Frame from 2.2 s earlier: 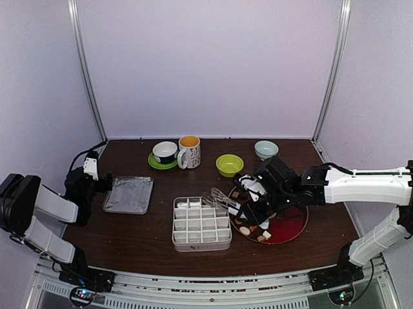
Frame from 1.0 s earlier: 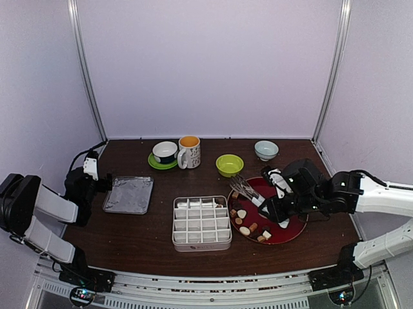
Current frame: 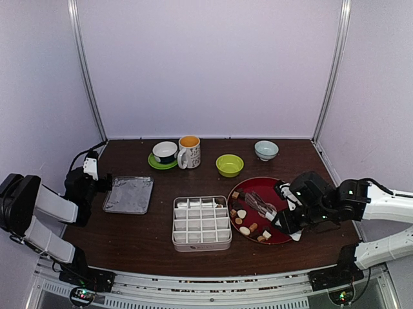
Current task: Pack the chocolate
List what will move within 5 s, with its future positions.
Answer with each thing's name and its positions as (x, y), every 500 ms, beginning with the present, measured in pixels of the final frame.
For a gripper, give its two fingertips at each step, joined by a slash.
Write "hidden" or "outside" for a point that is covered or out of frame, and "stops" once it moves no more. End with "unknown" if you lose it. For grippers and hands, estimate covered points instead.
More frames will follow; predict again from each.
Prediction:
metal tongs with white handle: (272, 215) (279, 225) (286, 234) (291, 235) (293, 238) (292, 237) (277, 223) (258, 207) (237, 204) (219, 210) (218, 207)
white square chocolate: (267, 235) (267, 235) (267, 235) (267, 235) (267, 235) (267, 232) (250, 214) (231, 195) (210, 192) (194, 201) hidden
robot's right gripper: (272, 225)/(280, 221) (279, 232)/(286, 228) (288, 241)/(296, 237) (294, 244)/(302, 240) (294, 248)/(302, 243) (294, 246)/(301, 242) (283, 231)/(290, 227) (259, 216)/(266, 213) (235, 212)/(241, 209) (219, 218)/(226, 215) (219, 217)/(227, 213)

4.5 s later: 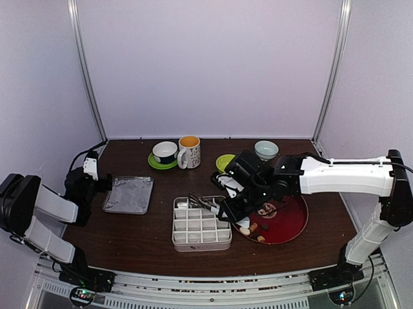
metal tongs with white handle: (218, 211) (218, 207) (219, 204) (241, 196) (266, 196) (277, 206) (284, 214) (283, 221) (282, 224) (281, 227) (282, 229)
robot's right gripper: (219, 218)/(225, 215) (219, 217)/(226, 213) (217, 215)/(225, 210) (243, 195)/(251, 191) (270, 206)/(278, 203) (276, 213)/(284, 211) (284, 222)/(291, 219) (284, 229)/(291, 226) (282, 231)/(290, 228) (281, 235)/(288, 232) (280, 235)/(287, 232)

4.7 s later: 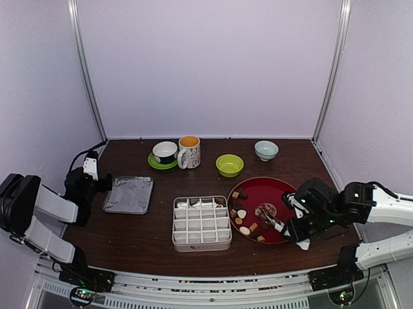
metal tongs with white handle: (281, 228) (282, 230) (283, 232) (284, 233) (284, 234) (287, 232) (289, 230) (290, 231) (286, 228) (281, 223) (275, 218)
dark square chocolate: (265, 226) (265, 225) (265, 225) (265, 225) (265, 225) (265, 224) (265, 223) (266, 223) (262, 219) (256, 213) (249, 207)
robot's right gripper: (281, 235)/(288, 233) (280, 235)/(287, 232) (284, 240)/(291, 237) (284, 241)/(291, 238) (284, 243)/(291, 240) (287, 244)/(294, 240) (291, 237)/(299, 232) (292, 238)/(301, 234) (289, 240)/(298, 236) (288, 239)/(296, 235) (279, 227)/(286, 224)

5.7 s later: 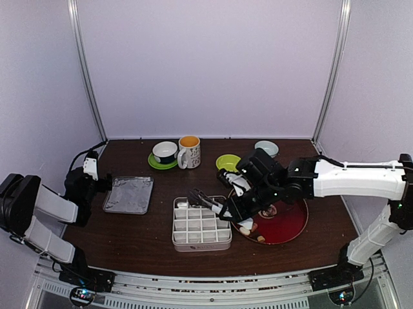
metal tongs with white handle: (219, 210) (208, 207) (205, 207) (218, 203) (245, 211) (271, 227) (284, 232) (289, 234) (291, 234) (294, 236) (289, 238)
dark square chocolate: (193, 198) (185, 195) (182, 201) stops
robot's right gripper: (220, 218)/(227, 214) (207, 215)/(214, 211) (205, 216)/(214, 211) (214, 211)/(223, 206) (247, 220)/(254, 214) (274, 236)/(281, 228) (288, 241)/(295, 233) (295, 241)/(302, 233) (295, 242)/(303, 234) (297, 243)/(305, 236) (292, 245)/(299, 237)

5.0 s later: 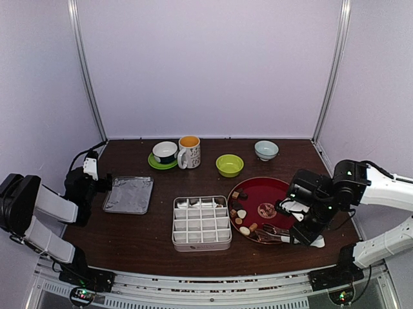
metal tongs with white handle: (288, 238) (287, 236) (286, 237) (284, 237) (282, 234) (280, 228) (279, 221) (266, 218) (254, 214) (254, 212) (263, 209)
dark oval chocolate: (255, 235) (255, 235) (255, 235) (254, 234) (253, 230) (252, 224) (249, 214) (235, 211) (221, 209) (221, 213) (221, 213)
robot's right gripper: (292, 245)/(299, 237) (289, 244)/(297, 237) (289, 245)/(297, 237) (287, 245)/(294, 238) (284, 246)/(291, 238) (283, 235)/(290, 229) (282, 227)/(289, 221) (273, 224)/(279, 219) (258, 222)/(265, 216) (255, 220)/(263, 212) (268, 216)/(277, 209)

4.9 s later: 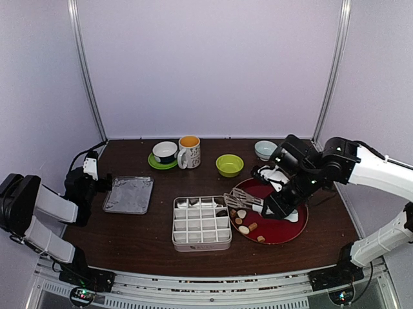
metal tongs with white handle: (260, 207) (277, 216) (279, 220) (285, 227) (288, 229) (289, 231) (289, 232) (292, 232) (294, 234) (291, 237) (289, 239)
robot's right gripper: (263, 215)/(272, 208) (279, 223)/(288, 217) (282, 227)/(291, 220) (287, 233)/(295, 227) (291, 237)/(300, 231) (291, 238)/(300, 232) (290, 239)/(298, 233) (293, 240)/(301, 233) (296, 242)/(304, 235) (292, 245)/(300, 238) (291, 247)/(299, 240)

